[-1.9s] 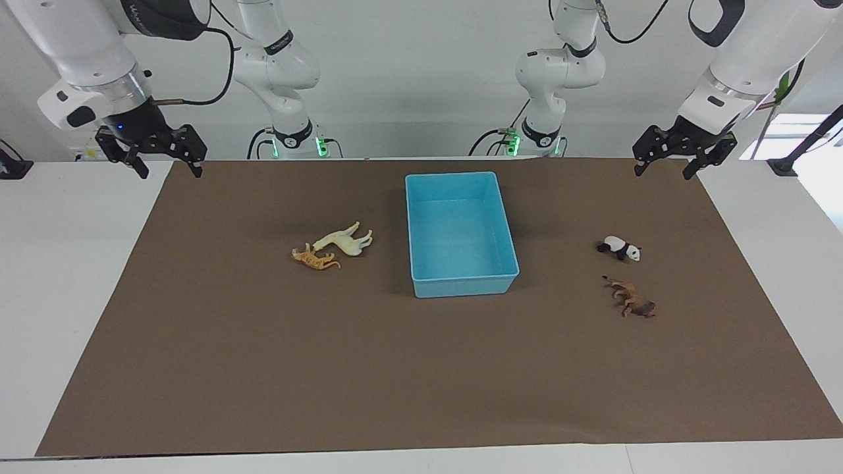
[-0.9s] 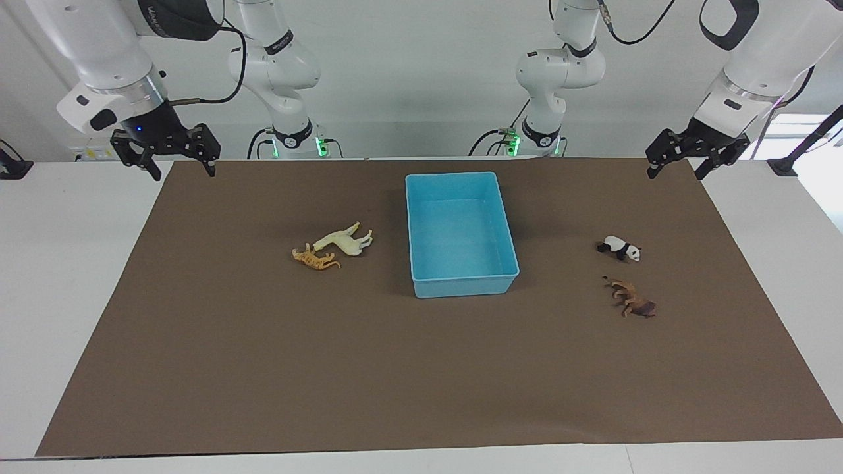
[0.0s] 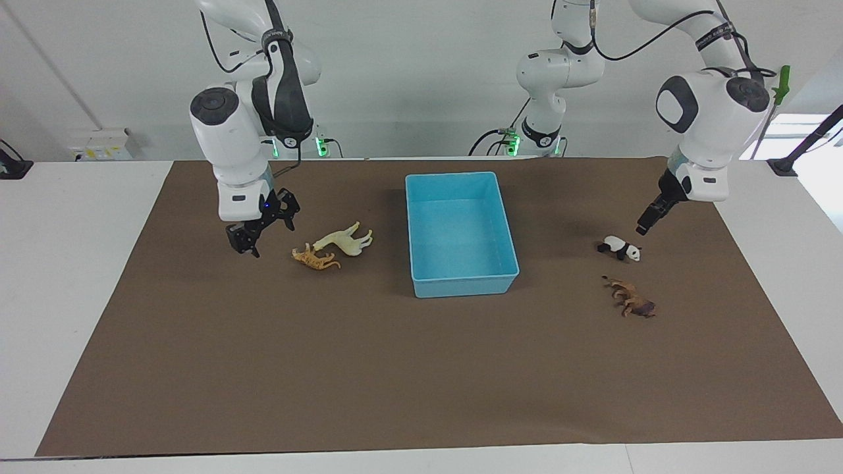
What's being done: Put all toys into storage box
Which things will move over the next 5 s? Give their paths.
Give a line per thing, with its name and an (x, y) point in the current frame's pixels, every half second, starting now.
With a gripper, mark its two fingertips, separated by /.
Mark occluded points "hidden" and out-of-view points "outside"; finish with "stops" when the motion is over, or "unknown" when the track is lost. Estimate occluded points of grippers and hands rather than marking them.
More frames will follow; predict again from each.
panda toy: (619, 249) (619, 249) (619, 249) (620, 248) (629, 238) (552, 218) (487, 217) (474, 225) (473, 234) stops
orange tiger toy: (315, 259) (315, 259) (315, 259) (315, 259) (315, 259) (315, 259) (314, 260) (314, 261) (315, 261) (344, 248) (388, 230)
robot's left gripper: (642, 248)/(655, 226) (635, 264)/(644, 240) (627, 262)/(636, 238) (625, 257)/(629, 248) (640, 252)/(644, 243) (562, 232)/(569, 223) (480, 226)/(489, 217) (522, 226)/(543, 206) (631, 251)/(659, 238) (650, 292)/(679, 281) (652, 314)/(658, 290)
robot's right gripper: (266, 268)/(294, 242) (293, 275)/(309, 247) (289, 271)/(301, 243) (292, 272)/(303, 245) (292, 272)/(303, 247) (293, 272)/(303, 249) (291, 271)/(299, 253) (293, 268)/(298, 257) (292, 265)/(296, 257) (298, 244)/(306, 237) (409, 203)/(419, 199)

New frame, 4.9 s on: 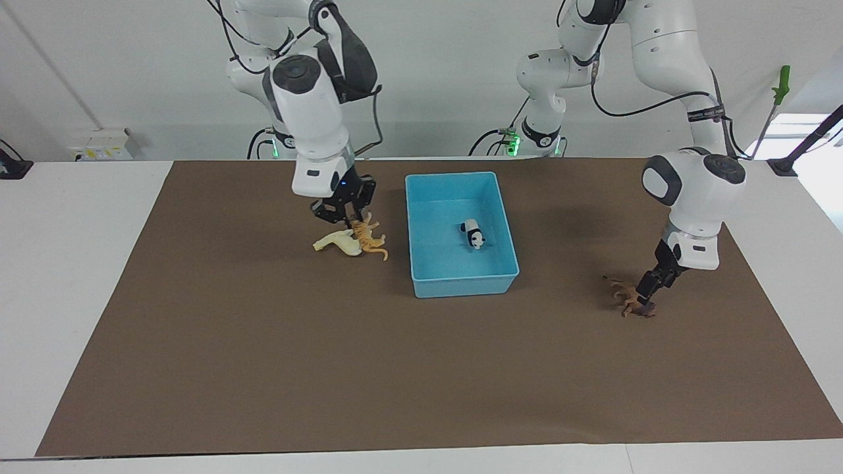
orange tiger toy: (367, 238) (460, 201) (449, 242) (449, 242) (449, 242) (448, 242) stops
brown lion toy: (632, 299) (632, 299) (630, 298) (622, 280) (597, 259) (500, 241) (463, 252) (461, 259) stops
robot's left gripper: (648, 310)/(660, 288) (650, 321)/(648, 294) (647, 318)/(646, 303) (662, 316)/(662, 303) (558, 266)/(565, 254) (483, 248)/(493, 238) (509, 238)/(530, 217) (629, 190)/(659, 176) (636, 156)/(679, 156) (629, 160)/(672, 162) (627, 164)/(670, 166)
robot's right gripper: (385, 213)/(395, 209) (454, 187)/(464, 185) (382, 213)/(421, 202) (331, 265)/(356, 236) (332, 277)/(330, 248) (345, 266)/(335, 239) (331, 266)/(323, 241) (332, 262)/(324, 239) (331, 261)/(324, 239) (332, 260)/(324, 236) (330, 256)/(327, 245)

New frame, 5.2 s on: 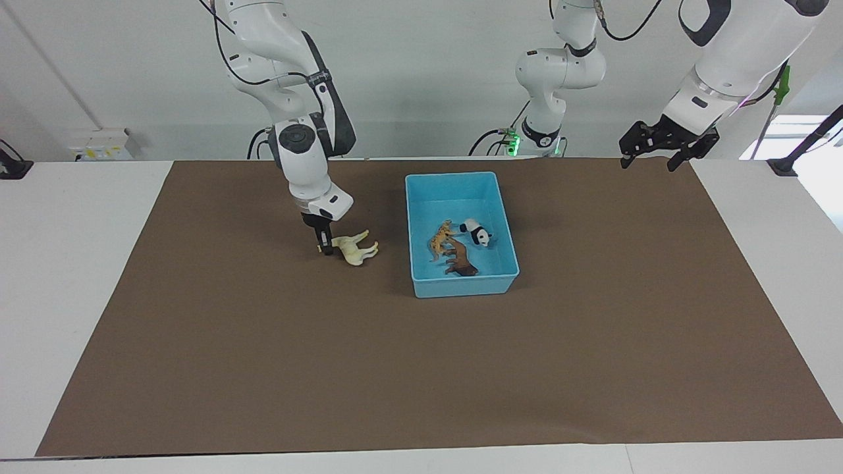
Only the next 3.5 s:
cream llama toy: (350, 248) (369, 230) (427, 208) (443, 230) (429, 230) stops
robot's right gripper: (334, 253)/(333, 246) (342, 223)/(346, 214) (425, 190)/(431, 183) (415, 203)/(438, 182) (281, 190)/(325, 173) (180, 167)/(230, 160) (176, 180)/(224, 175) (175, 179)/(223, 174)

